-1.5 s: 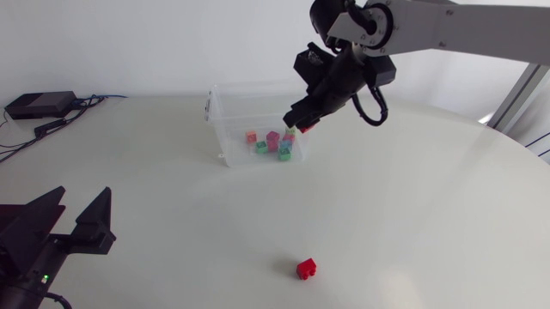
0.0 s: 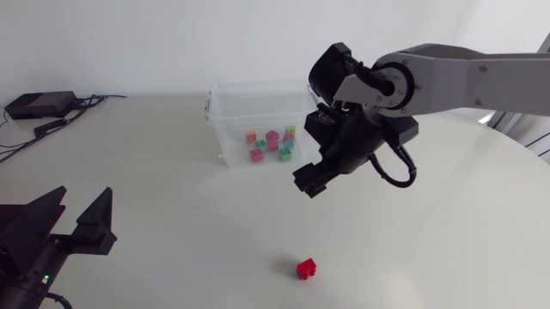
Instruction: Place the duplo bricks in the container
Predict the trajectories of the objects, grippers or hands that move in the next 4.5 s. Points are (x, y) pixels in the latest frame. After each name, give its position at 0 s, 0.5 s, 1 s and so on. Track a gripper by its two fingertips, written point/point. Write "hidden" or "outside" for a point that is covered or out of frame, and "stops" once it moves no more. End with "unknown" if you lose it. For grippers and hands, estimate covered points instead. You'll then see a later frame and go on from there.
red duplo brick: (256, 154) (256, 154) (256, 154) (256, 154) (256, 154) (256, 154) (235, 155) stops
red duplo brick: (306, 269) (312, 262) (318, 256) (324, 250) (308, 108) hidden (259, 154) stops
green duplo brick: (284, 154) (284, 154) (284, 154) (284, 154) (284, 154) (284, 154) (298, 153) stops
robot's right gripper: (305, 196)/(335, 177) (293, 250)/(322, 234) (294, 283)/(320, 267) (319, 260)/(330, 254) (300, 116)/(313, 113) (272, 81)/(283, 78) (282, 67)/(316, 60) (418, 54)/(470, 48) (452, 140)/(511, 135) (443, 172)/(496, 169)

